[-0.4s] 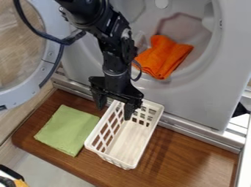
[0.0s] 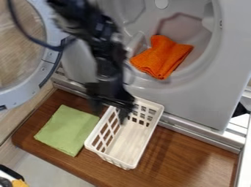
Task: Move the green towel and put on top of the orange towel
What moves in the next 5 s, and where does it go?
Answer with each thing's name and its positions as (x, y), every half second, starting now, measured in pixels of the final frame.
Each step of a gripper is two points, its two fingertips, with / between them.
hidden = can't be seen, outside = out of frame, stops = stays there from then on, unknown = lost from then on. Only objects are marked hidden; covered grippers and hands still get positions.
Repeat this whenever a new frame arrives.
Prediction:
green towel: (67, 130) (67, 130) (67, 130) (67, 130) (67, 131) (72, 126) (81, 116) (121, 75) (146, 43) (153, 49) (156, 48)
black robot gripper: (96, 114)/(122, 124) (82, 117)/(106, 126) (67, 119)/(91, 129) (61, 123)/(84, 131) (63, 126)/(80, 133) (70, 119)/(81, 124) (79, 103)/(87, 108) (116, 63)/(125, 67) (141, 32)/(149, 35) (151, 40)/(159, 42) (145, 34)/(164, 36)

